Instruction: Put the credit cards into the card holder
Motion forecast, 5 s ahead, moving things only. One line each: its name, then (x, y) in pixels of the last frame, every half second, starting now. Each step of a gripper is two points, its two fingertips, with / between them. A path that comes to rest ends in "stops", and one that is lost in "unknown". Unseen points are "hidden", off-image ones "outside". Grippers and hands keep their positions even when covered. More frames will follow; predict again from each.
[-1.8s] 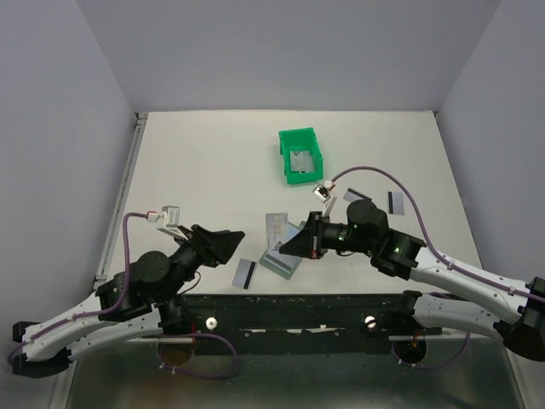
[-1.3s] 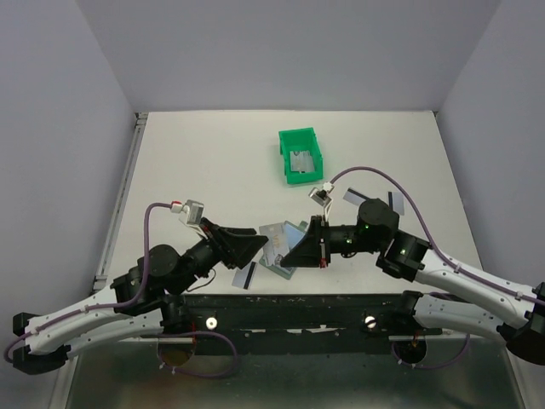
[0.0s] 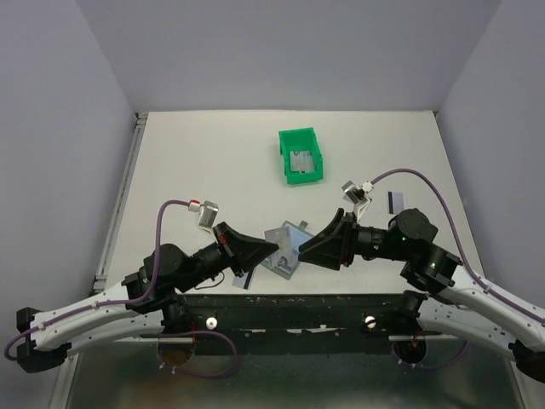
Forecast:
open green and blue card holder: (287, 250) (287, 250) (287, 250) (287, 250) (287, 250) (287, 250) (288, 250) (289, 250) (299, 247) stops
silver printed credit card: (278, 245) (285, 250) (291, 248) (297, 243) (317, 235) (313, 227) hidden hidden (330, 240) (330, 232) (323, 236)
robot's left gripper: (278, 245)/(278, 245) (285, 247)/(285, 247) (289, 249)/(289, 249) (279, 247)/(282, 249) (271, 268)/(271, 268) (271, 279)/(271, 279) (275, 278)/(275, 278) (274, 278)/(274, 278) (274, 278)/(274, 278) (270, 257)/(270, 257) (273, 237)/(273, 237)
robot's right gripper: (298, 255)/(298, 248) (295, 253)/(296, 247) (295, 251)/(296, 248) (302, 242)/(302, 242) (319, 236)/(319, 236) (316, 228)/(316, 228) (291, 203)/(291, 203) (308, 215)/(308, 215) (337, 239)/(337, 239) (331, 228)/(331, 228) (323, 236)/(323, 236)

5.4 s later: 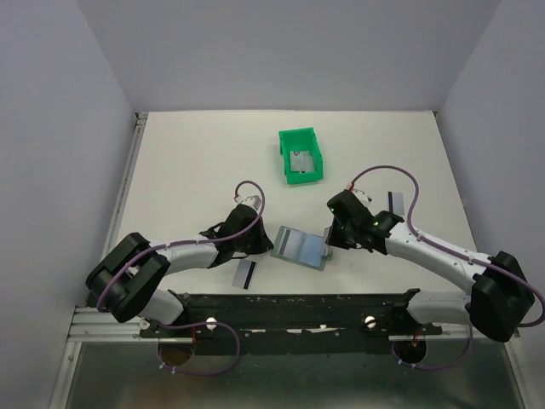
silver printed credit card: (328, 242) (327, 244) (324, 244) (320, 244) (317, 243) (314, 240) (307, 232) (308, 218) (307, 207) (301, 196) (307, 205)
robot's right gripper: (328, 241)/(328, 241) (332, 243)/(332, 243) (331, 245)/(331, 245) (321, 243)/(321, 243) (319, 240)/(319, 240) (315, 239)/(315, 239) (297, 228)/(297, 228) (312, 216)/(312, 216) (308, 208)/(308, 208) (303, 194)/(303, 194) (309, 202)/(309, 202)

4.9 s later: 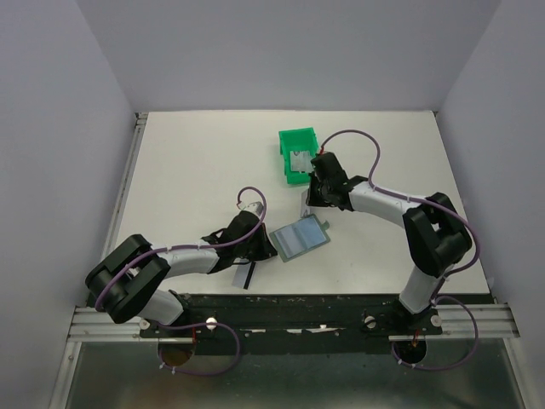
open green and blue card holder: (300, 238) (303, 244) stops
silver printed credit card: (306, 204) (313, 213) (315, 228) (315, 245) (313, 247) (311, 249) (310, 250) (309, 249) stops
robot's right gripper: (308, 202)/(308, 202) (315, 211)/(315, 211) (321, 212)/(321, 212) (317, 242)/(317, 242) (314, 243)/(314, 243) (314, 248)/(314, 248) (313, 250)/(313, 250) (310, 249)/(310, 249) (310, 249)/(310, 249) (307, 245)/(307, 245) (311, 242)/(311, 242)

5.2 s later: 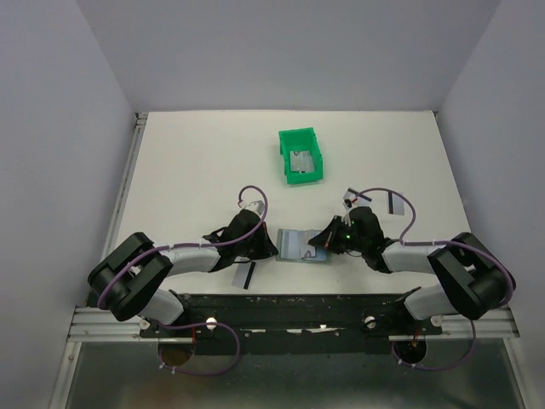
silver printed credit card: (309, 245) (304, 240) (300, 239) (298, 243) (295, 245) stops
robot's left gripper: (278, 251)/(278, 251) (278, 251)/(278, 251) (278, 251)/(278, 251) (278, 251)/(278, 251) (278, 250)/(278, 250) (278, 250)/(278, 250) (278, 250)/(278, 250) (278, 250)/(278, 250) (278, 250)/(278, 250) (268, 239)/(268, 239) (239, 257)/(239, 257)
robot's right gripper: (311, 241)/(311, 241) (305, 238)/(305, 238) (301, 238)/(301, 238) (298, 241)/(298, 241) (296, 244)/(299, 245) (304, 239)/(309, 240) (306, 242)/(308, 243) (298, 243)/(299, 244) (299, 241)/(304, 242) (309, 233)/(315, 234) (312, 237)/(318, 238)

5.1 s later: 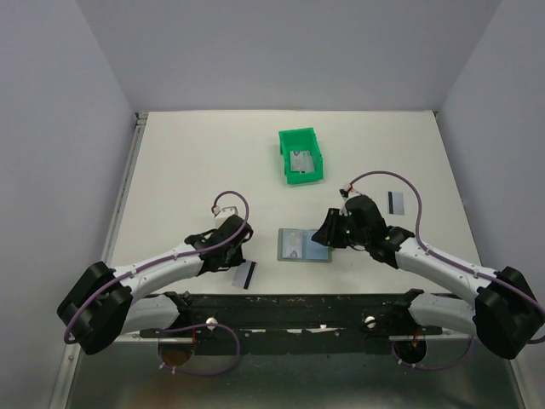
silver card with black stripe: (244, 273) (245, 274) (246, 274) (248, 277) (250, 280) (250, 283) (251, 285) (251, 285) (252, 288) stops
robot's left gripper: (239, 258)/(239, 258) (240, 260)/(242, 260) (242, 253)/(247, 253) (251, 262)/(254, 262) (246, 267)/(249, 267) (246, 272)/(248, 272) (240, 276)/(244, 275) (242, 275)/(245, 275) (245, 279)/(247, 279) stops
robot's right gripper: (313, 238)/(319, 238) (313, 239)/(319, 239) (314, 240)/(320, 240) (315, 241)/(321, 242) (315, 242)/(321, 242) (315, 242)/(321, 243) (298, 256)/(306, 256) (267, 290)/(274, 292) (262, 291)/(270, 294) (258, 293)/(265, 296) (255, 295)/(263, 299)

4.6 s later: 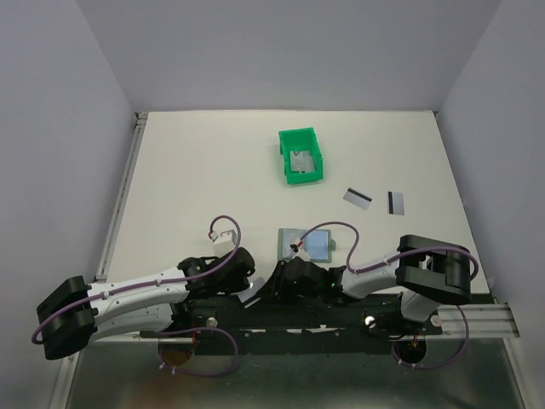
silver card with black stripe: (252, 292) (251, 291) (250, 290) (251, 289) (252, 289) (256, 284) (267, 273) (277, 261) (282, 256) stops
robot's left gripper: (245, 283)/(247, 282) (244, 283)/(246, 283) (242, 285)/(244, 284) (242, 285)/(244, 285) (242, 285)/(244, 285) (244, 286)/(245, 286) (246, 289)/(247, 289) (243, 261)/(253, 259) (260, 247)/(269, 249) (276, 251)/(279, 252) (280, 251)/(280, 251)
robot's right gripper: (257, 294)/(264, 297) (255, 295)/(263, 299) (256, 284)/(263, 287) (258, 283)/(265, 285) (258, 294)/(266, 297) (251, 296)/(259, 300) (255, 294)/(255, 294) (274, 273)/(274, 273) (279, 270)/(279, 270) (278, 271)/(278, 271) (287, 266)/(287, 263)

